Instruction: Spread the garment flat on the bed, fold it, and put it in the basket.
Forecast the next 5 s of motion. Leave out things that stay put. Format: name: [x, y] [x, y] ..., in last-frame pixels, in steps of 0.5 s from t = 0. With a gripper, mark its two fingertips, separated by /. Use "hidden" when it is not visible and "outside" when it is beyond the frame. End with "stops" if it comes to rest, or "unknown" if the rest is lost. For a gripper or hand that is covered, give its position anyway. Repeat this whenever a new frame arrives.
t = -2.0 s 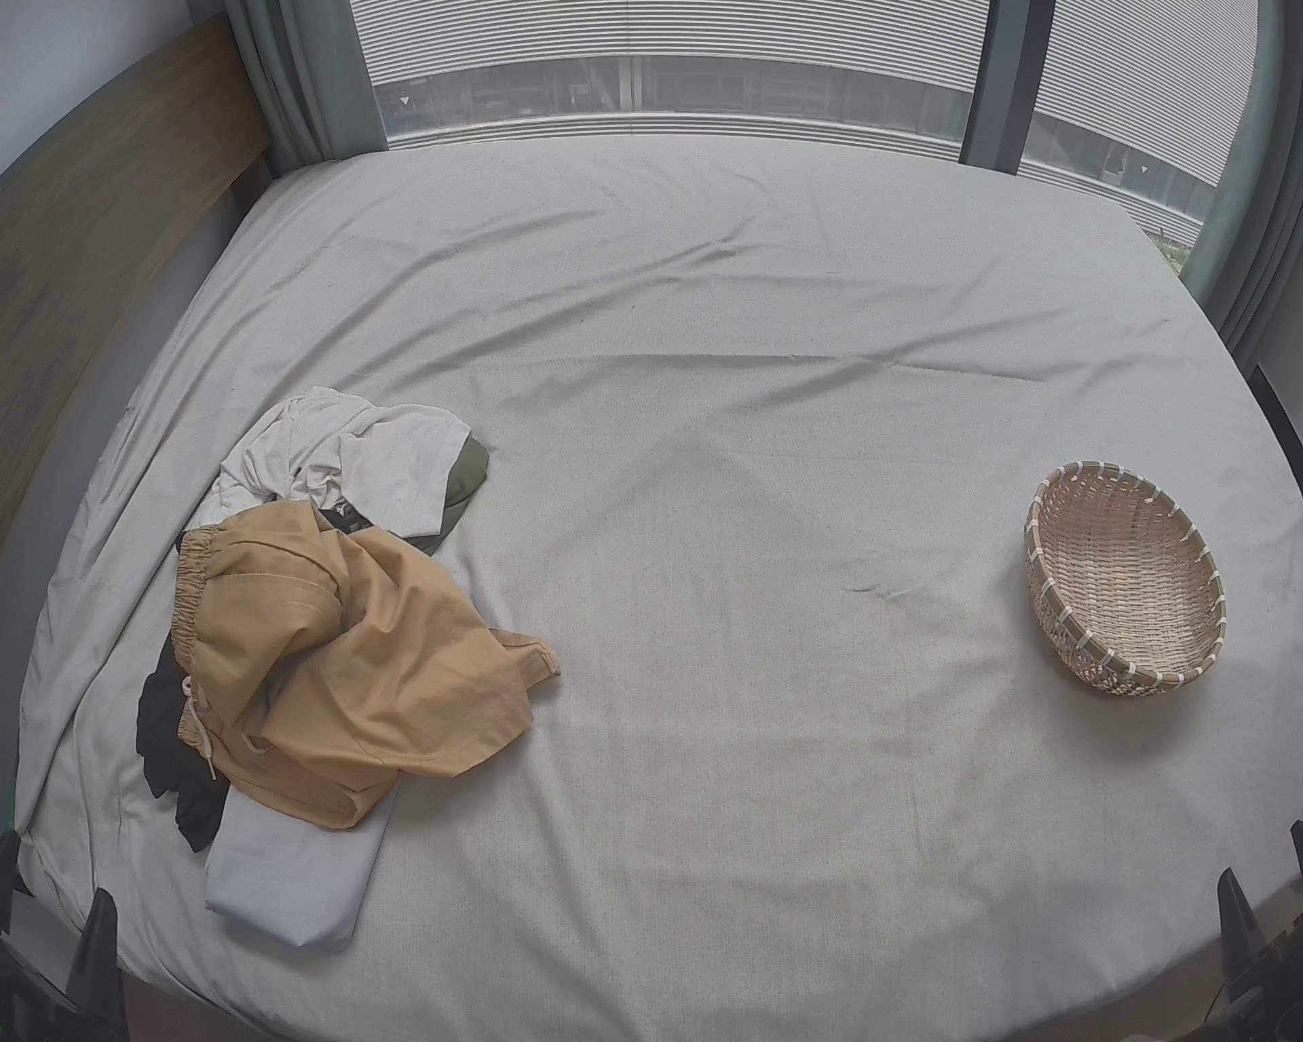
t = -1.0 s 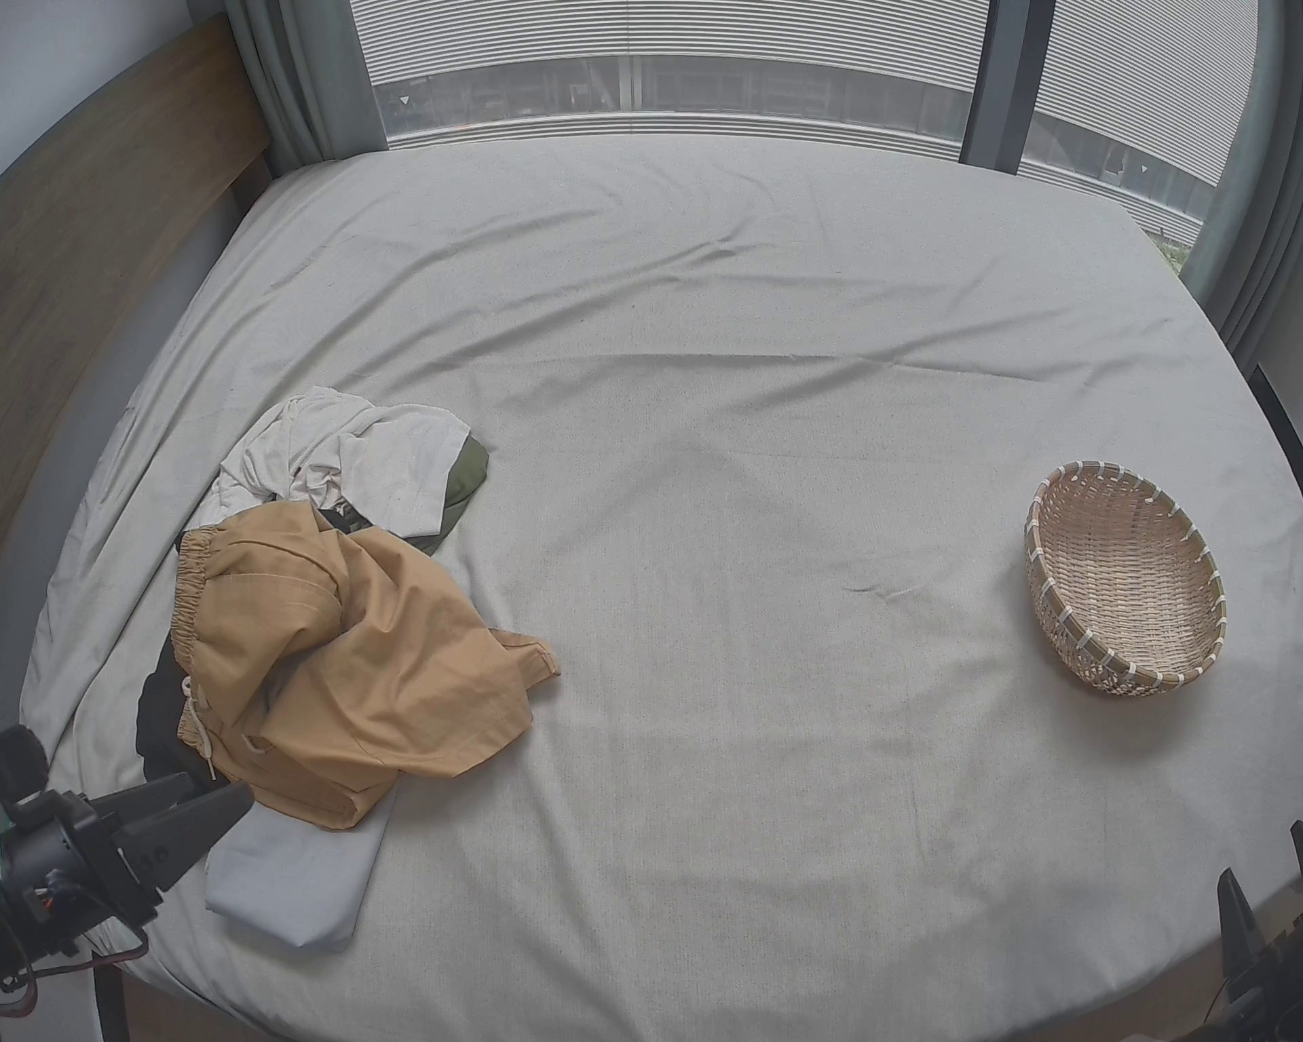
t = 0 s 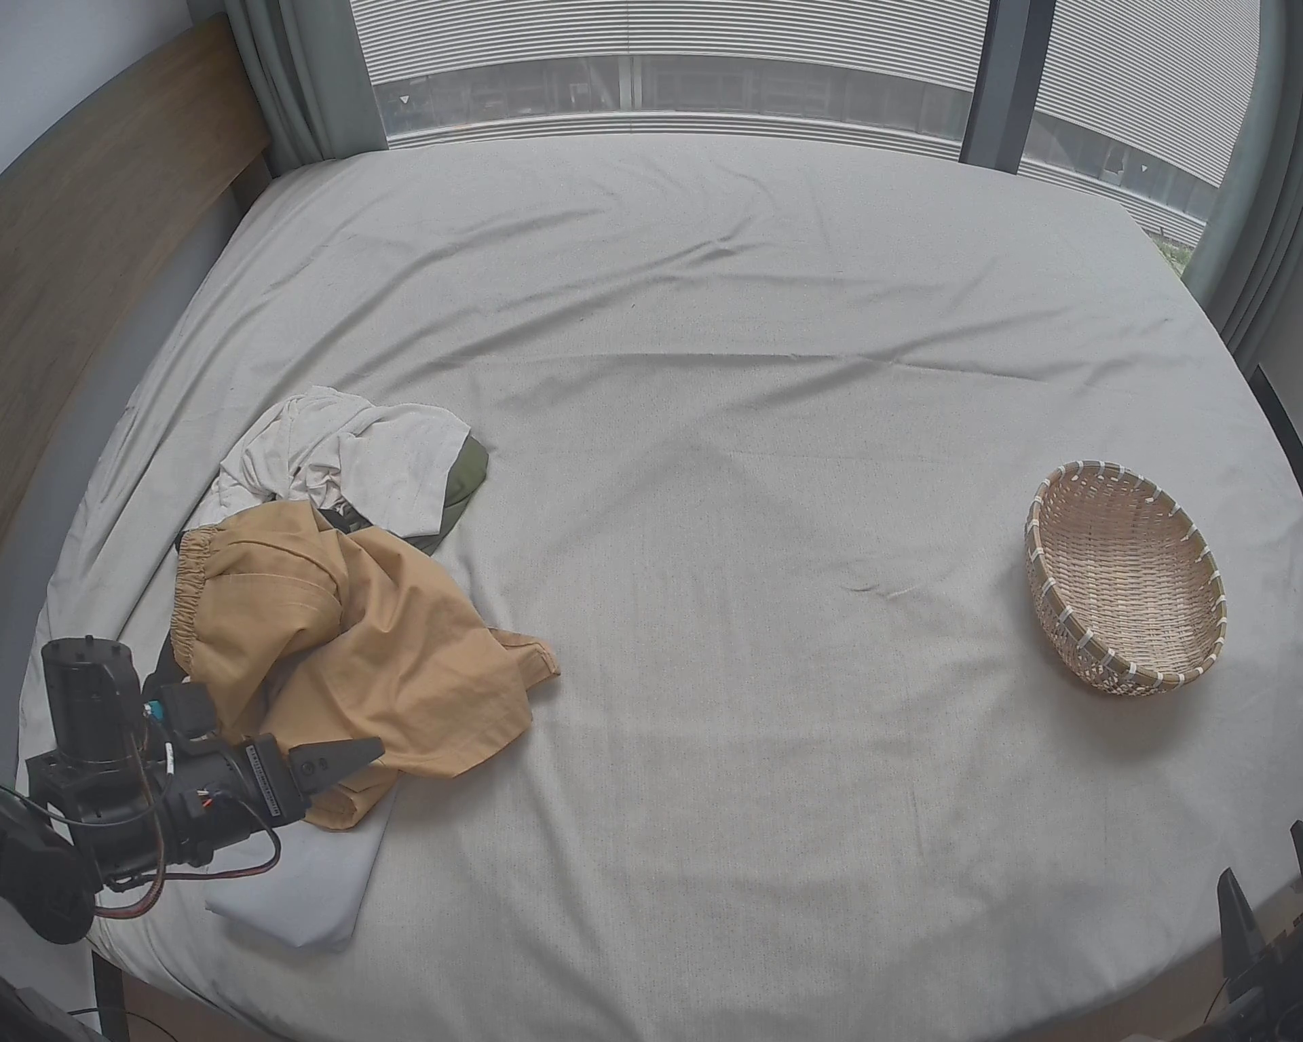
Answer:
tan drawstring shorts: [342, 663] [342, 663] [342, 663] [346, 663] [388, 676] [485, 716] [575, 749] [611, 762] [646, 775] [657, 779] [658, 779]
robot's left gripper: [310, 767]/[381, 742] [344, 794]/[413, 770] [352, 791]/[420, 766] [391, 773]/[427, 757] [481, 754]/[486, 752] [626, 760]/[631, 759] [739, 780]/[744, 779] [802, 798]/[807, 798] [771, 816]/[848, 821] [706, 866]/[802, 875] [624, 803]/[726, 810]

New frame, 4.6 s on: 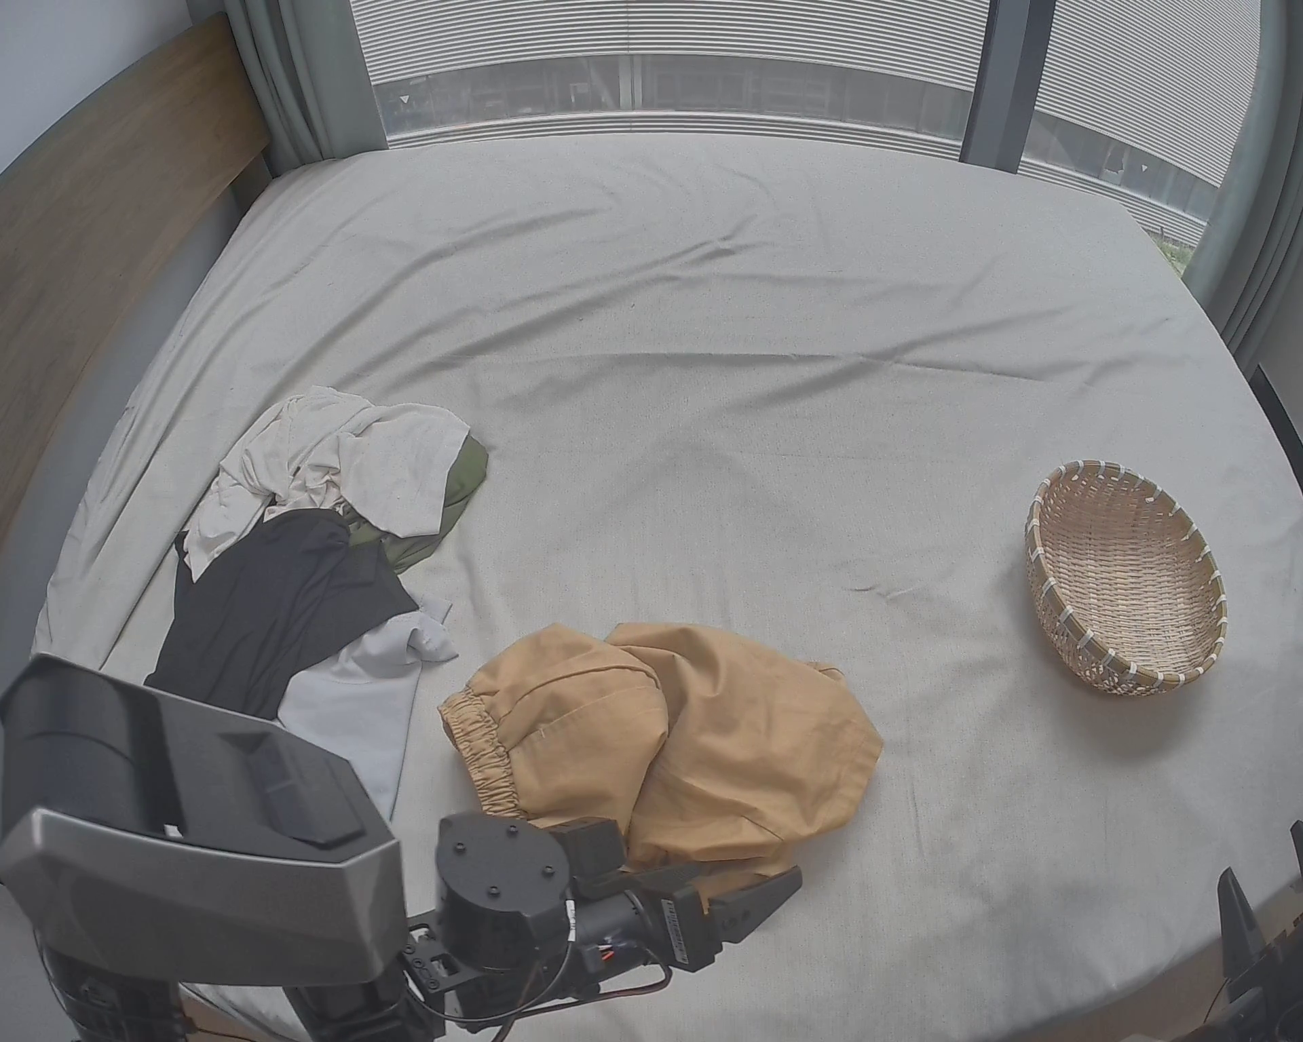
tan drawstring shorts: [658, 779] [658, 779] [658, 779] [658, 779] [658, 779] [658, 779] [649, 766] [637, 749] stops
robot's left gripper: [696, 862]/[794, 872] [573, 786]/[669, 788] [430, 762]/[503, 741] [458, 758]/[534, 729] [486, 721]/[561, 689] [508, 713]/[583, 680] [534, 667]/[538, 665] [487, 548]/[490, 545] [472, 565]/[476, 563] [483, 578]/[487, 576] [488, 574]/[492, 572]
robot's right gripper: [1233, 865]/[1298, 820] [1233, 865]/[1299, 820] [1233, 864]/[1299, 820] [1233, 865]/[1298, 820] [1233, 865]/[1298, 820] [1233, 864]/[1298, 821] [1233, 865]/[1298, 821] [1233, 865]/[1299, 820] [1232, 865]/[1299, 820] [1280, 814]/outside [1186, 720]/[1208, 715]

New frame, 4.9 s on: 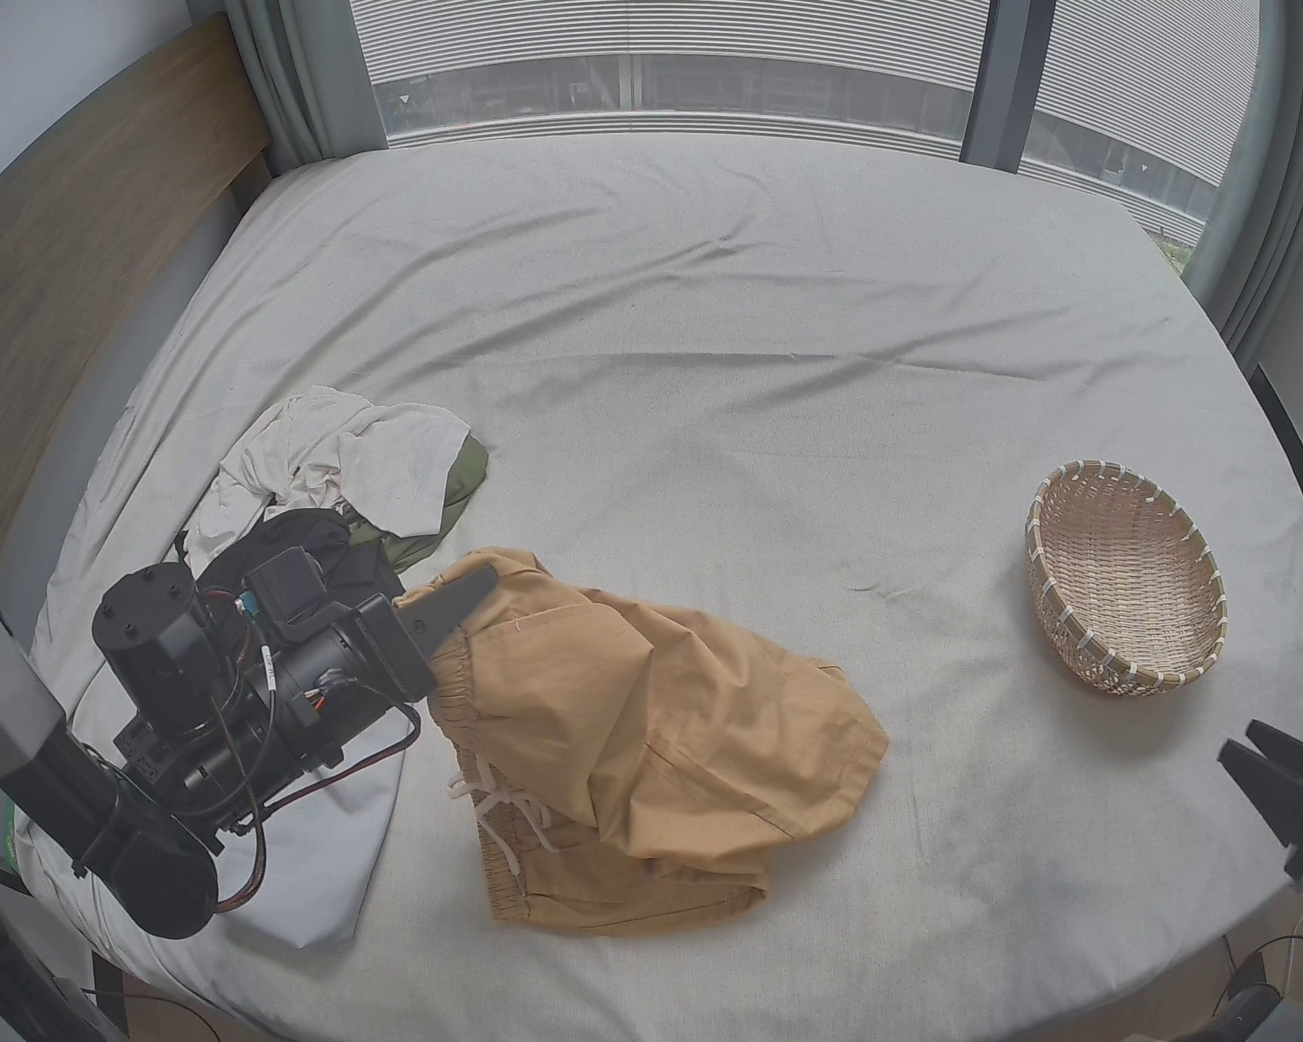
tan drawstring shorts: [627, 749] [627, 751] [627, 752] [627, 753] [627, 753] [629, 753] [642, 755] [664, 754] [686, 753] [674, 751] [661, 750]
robot's left gripper: [488, 574]/[491, 573] [491, 575]/[494, 574] [493, 574]/[497, 573] [495, 579]/[498, 577] [496, 578]/[500, 576] [495, 578]/[499, 577] [499, 587]/[503, 586] [505, 596]/[509, 595] [498, 596]/[502, 595] [489, 584]/[494, 582] [491, 581]/[495, 579]
robot's right gripper: [1220, 731]/[1244, 716] [1051, 711]/[1091, 724] [919, 764]/[981, 774] [826, 798]/[892, 815] [785, 790]/[851, 806] [805, 816]/[808, 817] [885, 793]/[887, 794] [968, 746]/[969, 748] [1038, 696]/[1040, 698] [973, 664]/[975, 666] [902, 651]/[934, 680]

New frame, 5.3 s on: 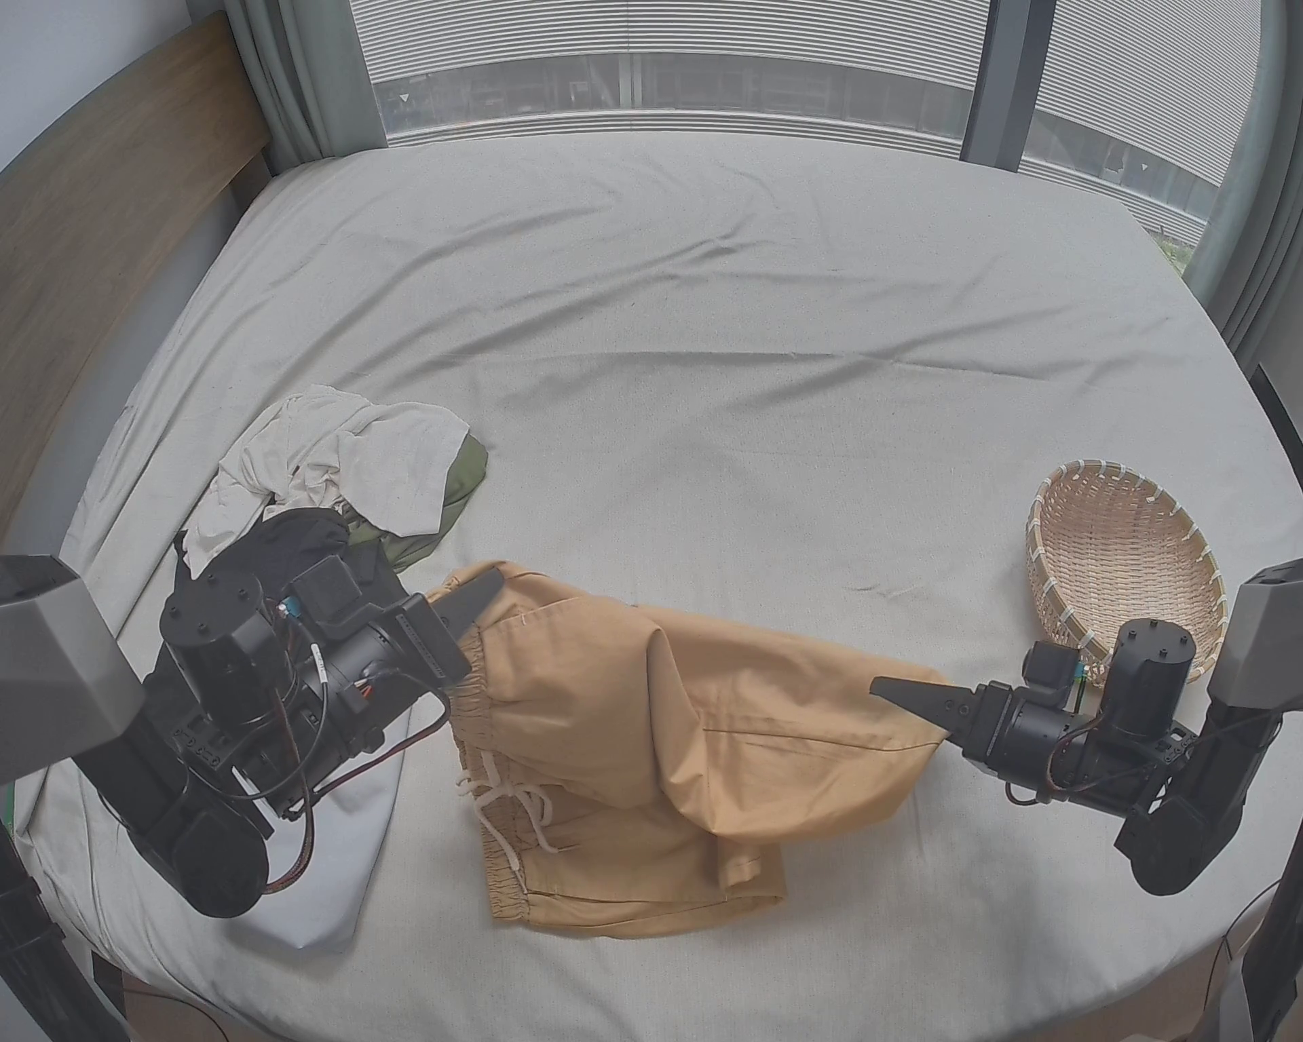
tan drawstring shorts: [654, 749] [651, 744] [649, 740] [645, 739] [643, 739] [642, 739] [640, 739] [643, 735] [644, 730] [640, 730] [653, 721]
robot's left gripper: [493, 575]/[498, 573] [498, 549]/[502, 547] [498, 547]/[502, 545] [498, 544]/[502, 542] [496, 541]/[500, 539] [499, 544]/[503, 542] [497, 542]/[501, 540] [491, 541]/[495, 539] [476, 529]/[480, 527] stops
robot's right gripper: [874, 682]/[910, 708] [859, 715]/[896, 735] [867, 708]/[911, 715] [855, 721]/[895, 722] [905, 751]/[917, 754] [866, 721]/[891, 730] [810, 754]/[851, 751] [854, 737]/[864, 738] [914, 701]/[915, 701] [825, 739]/[866, 741] [814, 748]/[846, 749]

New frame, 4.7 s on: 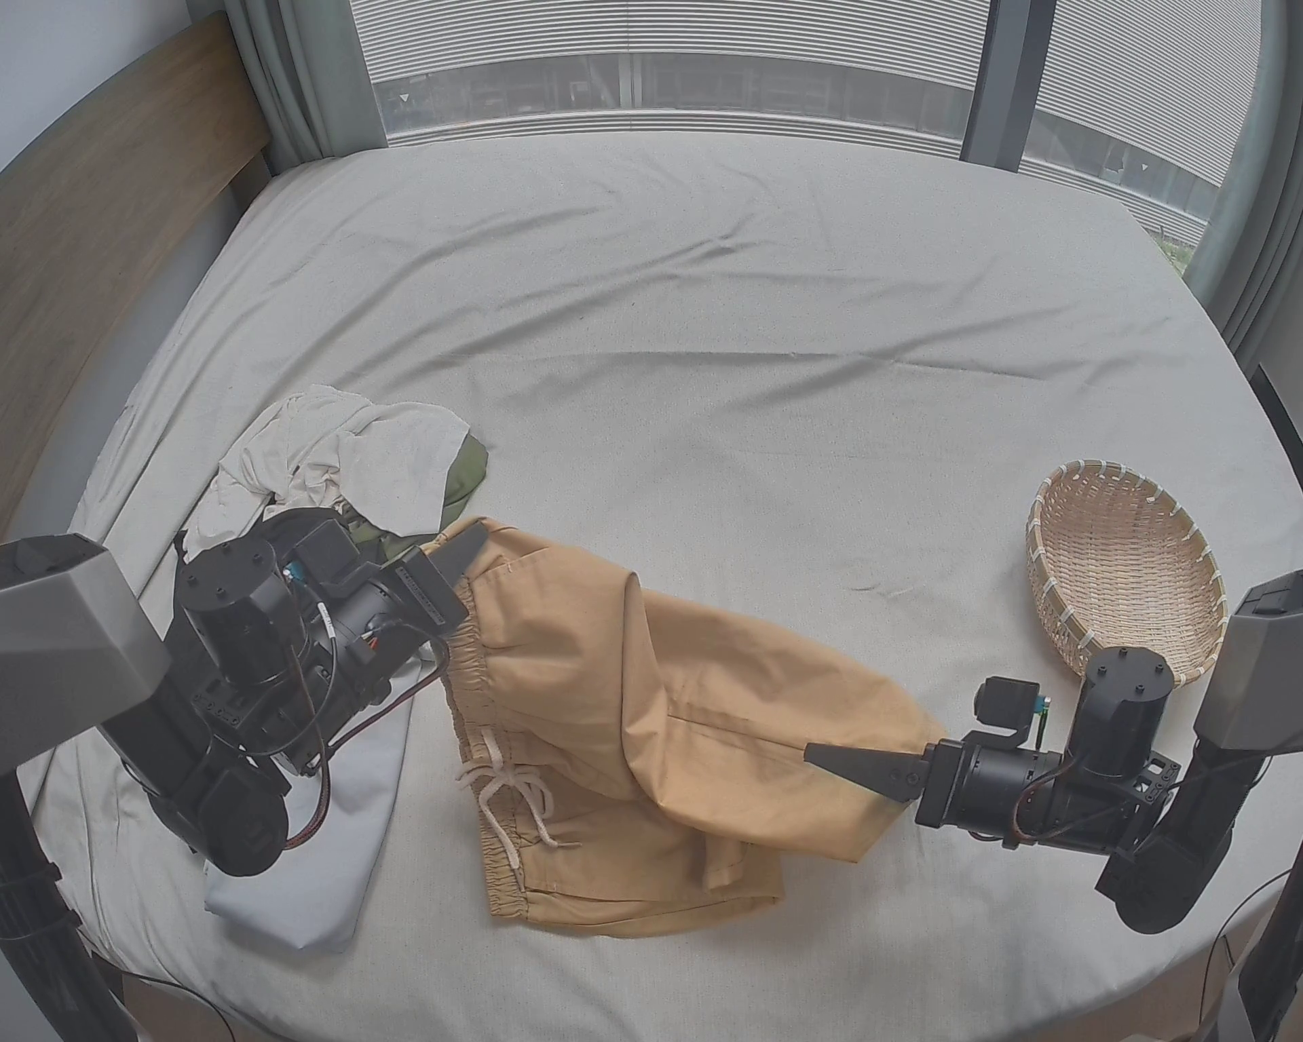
tan drawstring shorts: [637, 731] [664, 715] [691, 699] [713, 696] [713, 673] [713, 657] [700, 659] [704, 653] [700, 622] [691, 610] [681, 605]
robot's left gripper: [477, 531]/[481, 529] [477, 537]/[481, 535] [491, 518]/[495, 516] [500, 541]/[504, 542] [428, 520]/[433, 521] [418, 521]/[422, 522] [396, 523]/[400, 523] [416, 500]/[420, 499] [432, 443]/[436, 442] [450, 414]/[454, 412] [462, 400]/[466, 398]
robot's right gripper: [809, 746]/[854, 747] [836, 755]/[838, 755] [927, 675]/[928, 675] [1032, 582]/[1033, 583] [1087, 509]/[1088, 511] [1109, 499]/[1109, 501] [1110, 498]/[1110, 500] [1097, 489]/[1098, 491] [1063, 441]/[1064, 443] [1021, 403]/[1023, 405] [991, 408]/[993, 410]

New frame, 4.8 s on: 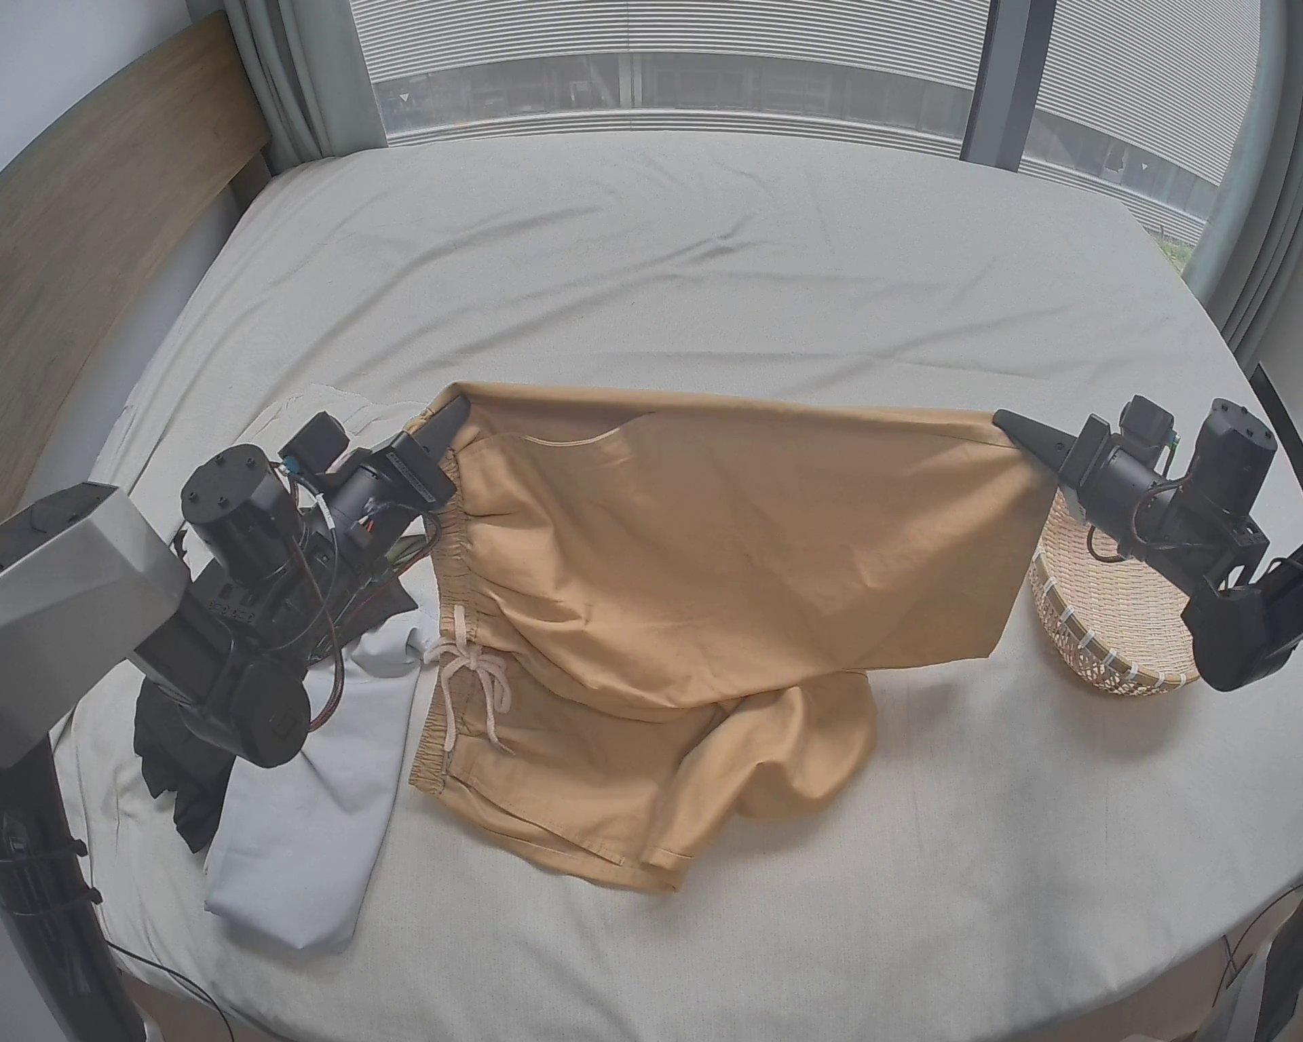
tan drawstring shorts: [684, 600] [676, 612] [668, 624] [662, 633] [662, 633] [662, 633] [662, 633] [662, 633] [664, 633] [674, 642] [682, 649]
robot's left gripper: [459, 403]/[463, 401] [459, 408]/[470, 403] [442, 430]/[503, 393] [425, 531]/[492, 489] [388, 581]/[455, 541] [383, 609]/[449, 577] [393, 623]/[461, 593] [398, 640]/[467, 612] [397, 648]/[466, 621] [397, 655]/[466, 627] [397, 666]/[467, 639]
robot's right gripper: [1001, 411]/[1002, 414] [977, 401]/[979, 403] [951, 404]/[983, 446] [953, 535]/[984, 567] [908, 679]/[952, 694] [843, 744]/[897, 754] [804, 723]/[857, 738] [818, 704]/[865, 729] [839, 696]/[864, 710] [894, 686]/[896, 687] [958, 629]/[960, 631]

